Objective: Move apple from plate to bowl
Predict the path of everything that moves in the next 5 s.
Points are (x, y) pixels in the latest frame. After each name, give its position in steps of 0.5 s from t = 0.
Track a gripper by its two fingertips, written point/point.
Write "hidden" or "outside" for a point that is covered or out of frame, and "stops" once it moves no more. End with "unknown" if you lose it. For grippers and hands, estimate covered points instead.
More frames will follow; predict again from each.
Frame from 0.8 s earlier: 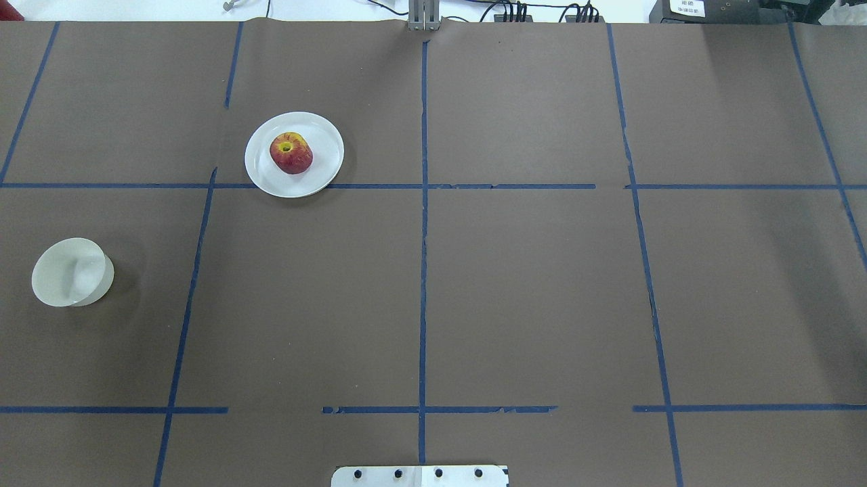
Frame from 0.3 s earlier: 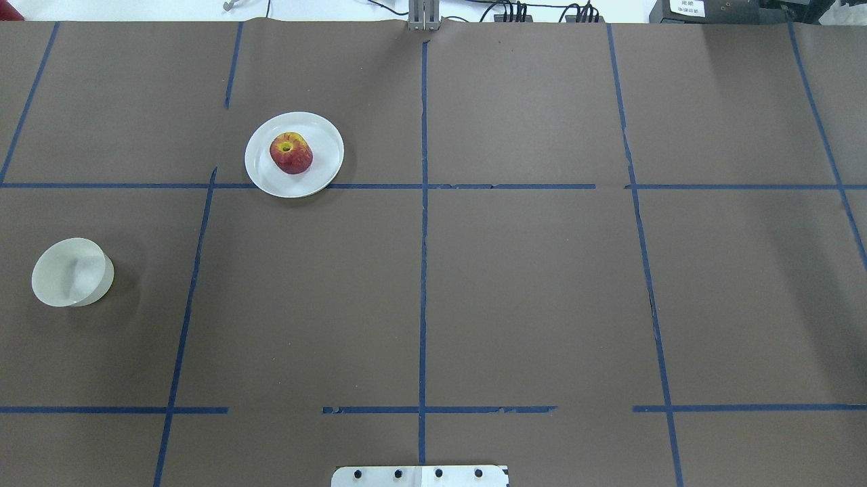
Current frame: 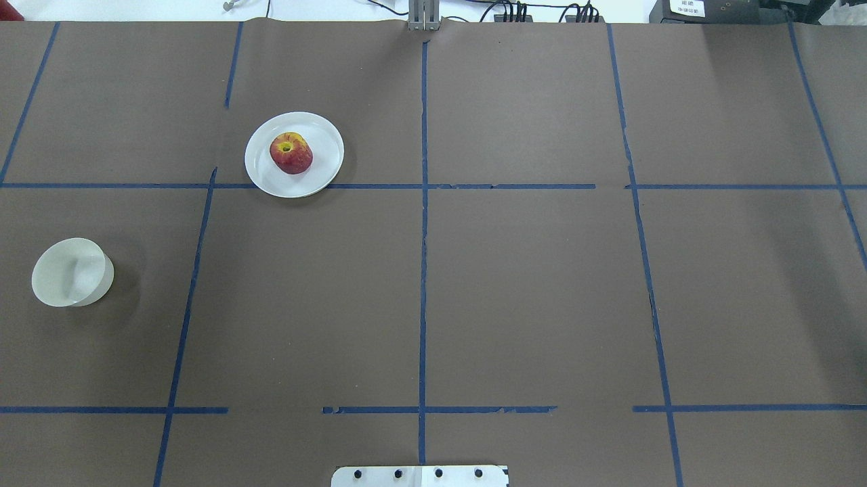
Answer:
red apple: (291, 153) (291, 153) (291, 153) (291, 153) (291, 153) (291, 153) (291, 153) (284, 153) (233, 159) (135, 218) (51, 269)
robot's left gripper: outside outside (118, 147)/(174, 148) (217, 151)/(266, 148) (247, 143)/(293, 138) (260, 142)/(306, 137) (269, 153)/(313, 149) (277, 156)/(310, 153) (219, 160)/(255, 157) (96, 227)/(136, 231) (42, 267)/(82, 271)

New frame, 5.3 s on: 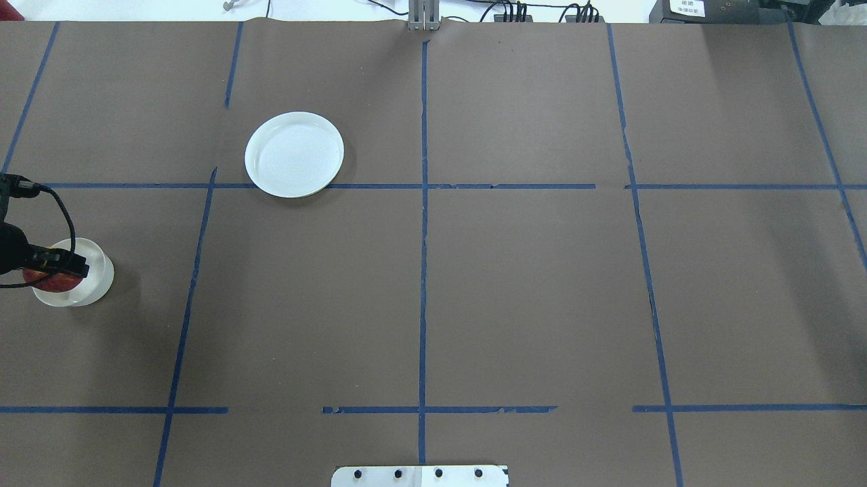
red apple: (53, 271) (55, 271) (67, 271) (76, 273) stops
robot's left gripper: (46, 267)/(85, 271) (48, 268)/(87, 271) (49, 263)/(94, 267) (7, 231)/(60, 240) outside outside outside outside outside outside outside

